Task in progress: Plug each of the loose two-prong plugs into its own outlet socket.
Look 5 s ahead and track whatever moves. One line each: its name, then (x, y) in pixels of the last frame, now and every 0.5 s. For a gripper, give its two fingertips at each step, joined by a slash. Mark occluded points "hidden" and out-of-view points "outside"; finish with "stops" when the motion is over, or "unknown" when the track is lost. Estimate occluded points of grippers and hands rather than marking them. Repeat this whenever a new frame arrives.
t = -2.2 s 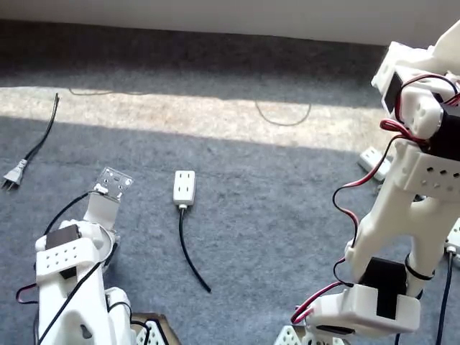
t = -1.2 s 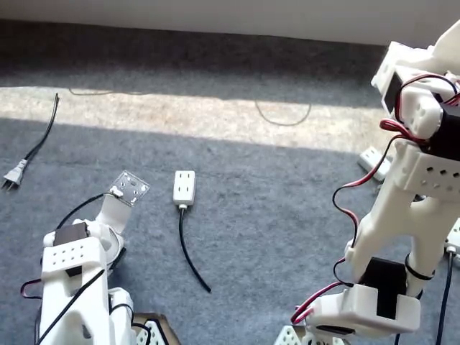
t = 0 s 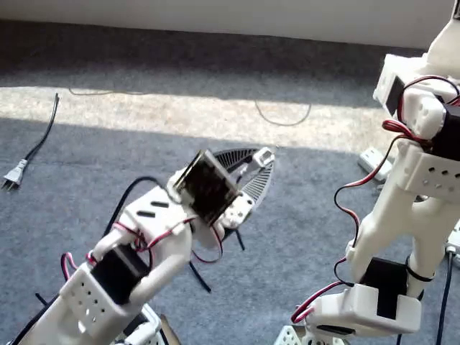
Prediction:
white two-prong plug with black cord: (258, 162) (257, 173) (257, 173) hidden hidden hidden hidden hidden (243, 152) (239, 165) (235, 164)
left gripper: (257, 149)/(274, 161) (252, 164)/(267, 176) (250, 164)/(264, 175) (240, 161)/(254, 171) (235, 156)/(249, 166) (230, 151)/(244, 161) (231, 150)/(244, 160) (232, 151)/(246, 160) (234, 152)/(247, 160) (237, 157)/(249, 166) (234, 156)/(247, 164)
right gripper: (408, 104)/(424, 108) (387, 110)/(401, 113) (283, 99)/(294, 98) (218, 142)/(230, 136) (222, 149)/(233, 142) (225, 155)/(236, 148) (226, 155)/(240, 148) (226, 153)/(244, 145) (226, 152)/(249, 143) (239, 126)/(250, 123) (240, 124)/(250, 120)

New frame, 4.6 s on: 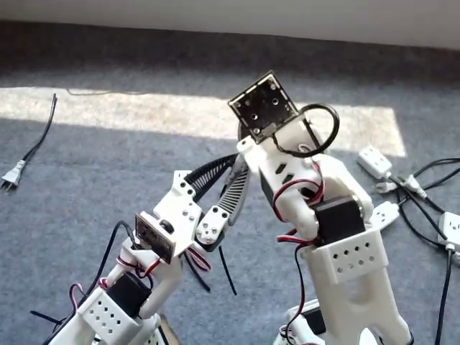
white two-prong plug with black cord: (238, 165) (235, 164) (228, 158) (216, 145) (207, 134) hidden hidden hidden hidden hidden hidden
left gripper: (237, 155)/(249, 164) (233, 156)/(246, 164) (226, 150)/(239, 156) (213, 133)/(227, 137) (199, 123)/(212, 127) (179, 144)/(188, 153) (169, 157)/(172, 170) (172, 162)/(171, 175) (175, 168)/(173, 181) stops
right gripper: (240, 124)/(251, 120) (240, 124)/(250, 120) (258, 114)/(268, 111) (304, 89)/(313, 88) (340, 69)/(349, 70) stops

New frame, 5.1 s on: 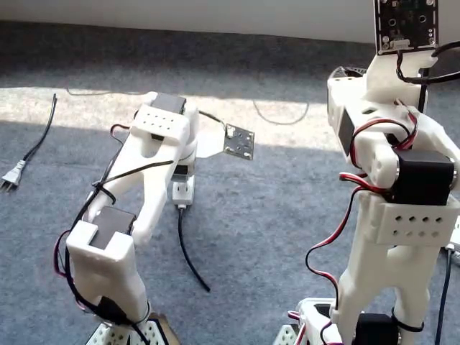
white outlet socket with black cord: (184, 190) (184, 190) (184, 194) (185, 200) (183, 199) (177, 198) (171, 196) stops
left gripper: (177, 171)/(175, 184) (176, 170)/(175, 183) (178, 173)/(176, 186) (180, 179)/(178, 191) (168, 156)/(168, 169) (136, 100)/(143, 115) (103, 44)/(118, 60) outside outside outside outside
right gripper: (339, 68)/(347, 68) (339, 68)/(347, 68) (339, 68)/(347, 68) (339, 68)/(347, 68) (338, 70)/(347, 71) (337, 77)/(348, 78) (337, 83)/(349, 85) (281, 117)/(298, 116) (212, 157)/(234, 153) (157, 190)/(183, 185) (159, 193)/(182, 193)

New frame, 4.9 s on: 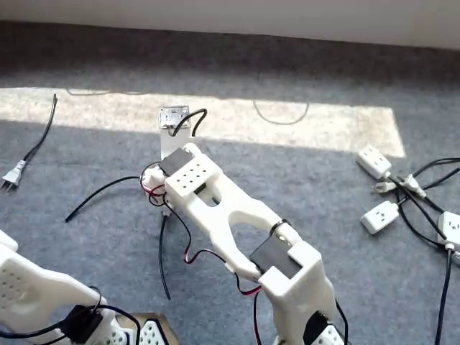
white two-prong plug with black cord: (153, 179) (149, 178) (149, 178) (144, 167) (126, 110) (163, 69) (168, 70) stops
white outlet socket with black cord: (170, 196) (168, 195) (168, 194) (163, 184) (140, 128) (173, 89) (175, 88) stops
right gripper: (160, 194)/(183, 194) (157, 188)/(180, 188) (157, 190)/(178, 190) (152, 180)/(172, 181) (131, 126)/(150, 130) (164, 83)/(182, 92) (165, 80)/(184, 90) (164, 79)/(184, 89) (157, 81)/(180, 88) (151, 83)/(175, 87) (163, 72)/(184, 75)

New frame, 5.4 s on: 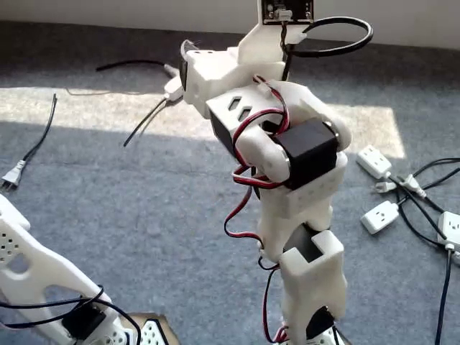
right gripper: (187, 43)/(203, 52) (185, 46)/(201, 54) (184, 48)/(200, 55) (184, 48)/(200, 55) (184, 48)/(200, 55) (184, 48)/(200, 55) (184, 48)/(200, 55) (184, 48)/(200, 55) (182, 52)/(197, 58) stops

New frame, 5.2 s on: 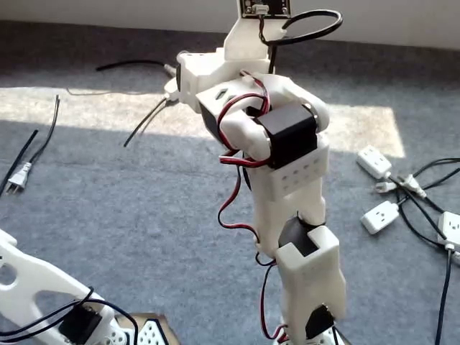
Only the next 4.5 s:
white two-prong plug with black cord: (21, 176) (21, 176) (21, 176) (21, 176) (21, 176) (21, 176) (52, 181) stops
white two-prong plug with black cord: (2, 189) (2, 189) (2, 189) (2, 189) (2, 188) (3, 190) (4, 186) (83, 144) (194, 152) (199, 142)
left gripper: outside outside outside outside outside outside outside (74, 146)/(89, 152) (185, 153)/(198, 162) (193, 141)/(206, 150)
right gripper: (181, 53)/(196, 58) (181, 53)/(196, 58) (181, 53)/(196, 58) (181, 53)/(196, 58) (181, 53)/(196, 58) (181, 53)/(196, 58) (181, 53)/(196, 58) (210, 42)/(238, 51) (330, 9)/(385, 25) (390, 8)/(448, 32)

